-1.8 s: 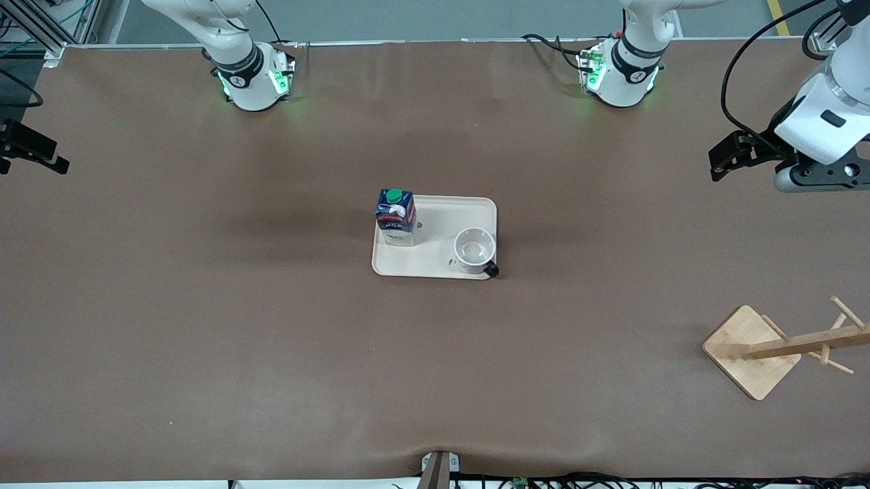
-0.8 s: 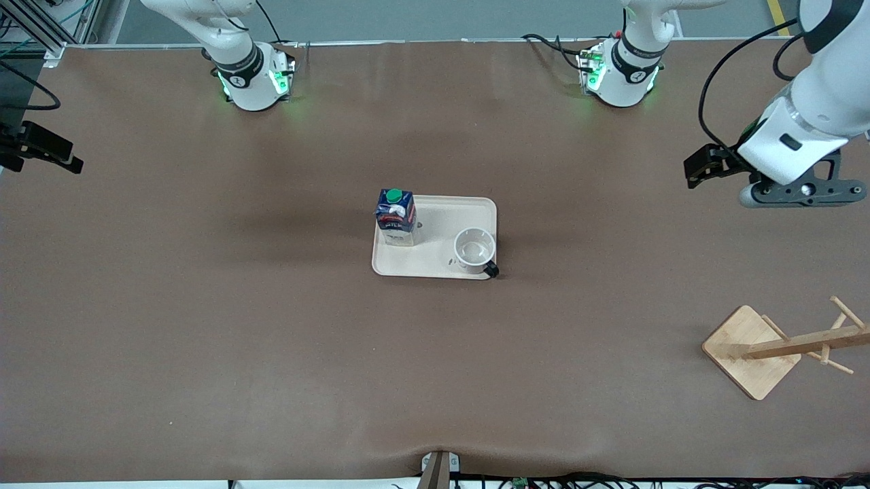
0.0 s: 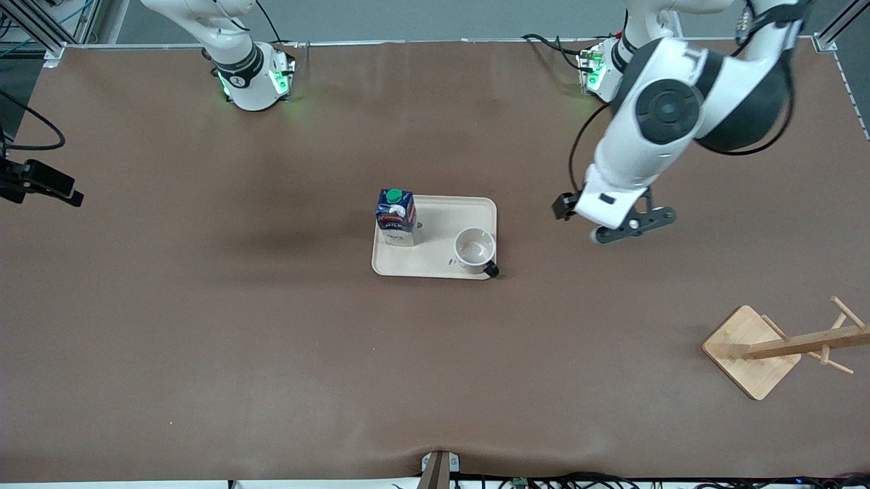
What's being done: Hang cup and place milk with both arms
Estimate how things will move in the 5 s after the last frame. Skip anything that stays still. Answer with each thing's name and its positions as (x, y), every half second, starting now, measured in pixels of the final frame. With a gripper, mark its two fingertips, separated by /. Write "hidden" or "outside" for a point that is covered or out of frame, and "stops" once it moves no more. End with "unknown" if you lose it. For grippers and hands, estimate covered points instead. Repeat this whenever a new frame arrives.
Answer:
white smiley cup: (474, 251) (474, 251) (474, 251) (474, 251) (473, 251) (472, 249) (478, 248) (535, 249) (599, 261) (663, 273) (728, 274)
robot's left gripper: (570, 214)/(614, 201) (505, 234)/(539, 216) (472, 239)/(500, 218) (475, 237)/(491, 224) (479, 236)/(489, 228) (481, 238)/(483, 236) (492, 234)/(494, 233) (552, 232)/(555, 231) (618, 249)/(621, 248) (687, 265)/(691, 264) (758, 269)/(762, 269)
robot's right gripper: (26, 198)/(80, 201) (60, 217)/(109, 220) (87, 229)/(132, 232) (159, 217)/(205, 220) (211, 228)/(253, 230) (270, 217)/(312, 222) (321, 212)/(360, 218) (359, 202)/(397, 211) (371, 203)/(409, 210) (374, 204)/(411, 211) (384, 204)/(411, 210)

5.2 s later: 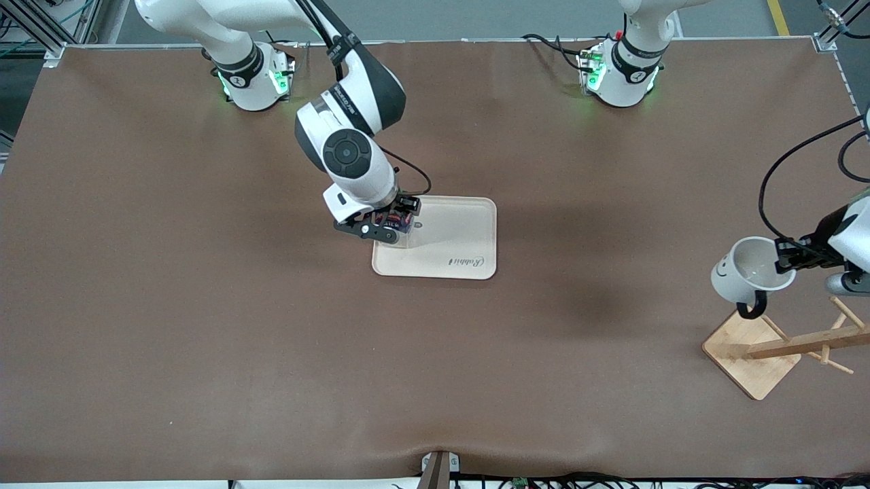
blue milk carton: (396, 220) (338, 227) (272, 227) (182, 251) (185, 250) (179, 244) stops
white smiley cup: (752, 273) (791, 266) (810, 261) (825, 266) (830, 268) (838, 268) (844, 277) (841, 291) (813, 327) (817, 308) (818, 307)
robot's left gripper: (781, 268)/(785, 269) (823, 266)/(827, 267) (843, 262)/(848, 263) (860, 269)/(865, 270) (862, 272)/(867, 273) outside outside outside (858, 294)/outside (854, 292)/outside (842, 283)/outside
robot's right gripper: (379, 206)/(407, 212) (315, 213)/(341, 222) (244, 215)/(271, 226) (149, 239)/(172, 249) (146, 242)/(167, 248) (150, 234)/(172, 240) (148, 233)/(173, 236) (129, 236)/(165, 240) (101, 243)/(140, 246) (73, 237)/(117, 239) (11, 232)/(64, 233)

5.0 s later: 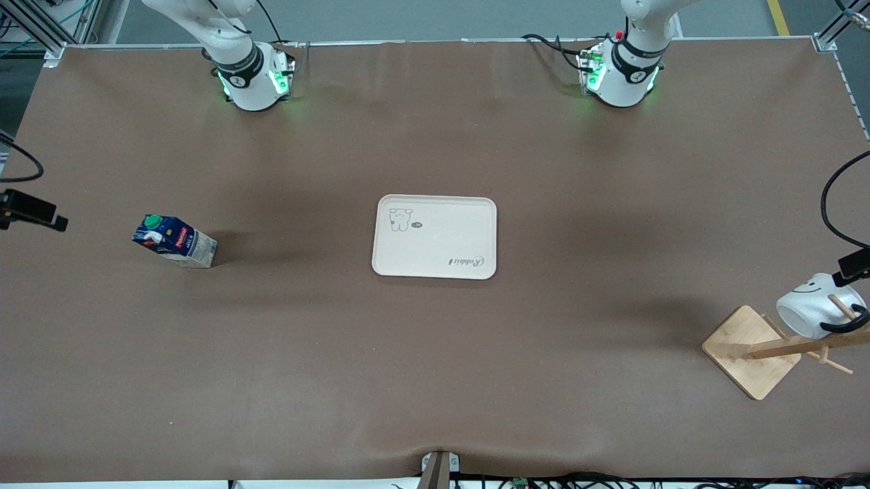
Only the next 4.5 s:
robot's left gripper: (839, 282)/outside (806, 281)/(861, 279) (791, 274)/(846, 273) (768, 268)/(824, 269) (731, 234)/(791, 235) (724, 189)/(785, 191) (717, 163)/(777, 167) (713, 162)/(772, 165) stops
robot's right gripper: (12, 225)/(65, 226) (42, 183)/(94, 182) (9, 164)/(63, 165) stops

